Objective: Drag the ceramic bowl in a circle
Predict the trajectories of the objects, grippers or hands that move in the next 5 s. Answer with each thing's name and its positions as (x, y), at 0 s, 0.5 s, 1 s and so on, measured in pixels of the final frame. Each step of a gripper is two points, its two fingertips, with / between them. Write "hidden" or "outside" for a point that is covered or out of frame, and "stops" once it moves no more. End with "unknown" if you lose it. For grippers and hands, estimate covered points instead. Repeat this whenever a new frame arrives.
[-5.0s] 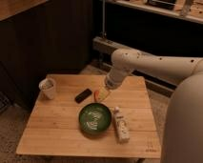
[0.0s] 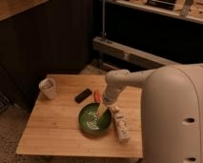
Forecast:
green ceramic bowl: (95, 119) (94, 120) (92, 121) (90, 121) (89, 122) (87, 123) (85, 124) (84, 125) (82, 126) (81, 127) (79, 127)
robot's right gripper: (97, 115)/(108, 102) (99, 115)/(106, 105) (101, 112)/(103, 110) (98, 116)/(99, 115) (91, 117)/(92, 116) (87, 120)/(87, 119) (78, 121)/(79, 119) (82, 117)/(82, 116) (80, 114)/(80, 113) (82, 111)/(82, 110) (83, 112)/(84, 111)

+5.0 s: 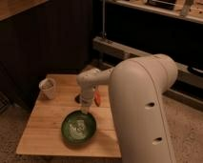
green ceramic bowl: (79, 127) (78, 127) (77, 126) (76, 125) (75, 124) (74, 123) (73, 122) (72, 121) (71, 120) (70, 119) (69, 118)
robot's right gripper: (83, 112)/(84, 111) (82, 111)/(82, 110) (81, 111)/(81, 110) (79, 113)/(79, 112) (74, 114)/(75, 112) (73, 111)/(73, 109) (69, 109)/(70, 108) (70, 109)/(70, 108) (65, 106)/(65, 105) (67, 107)/(67, 106) (70, 104)/(70, 103)

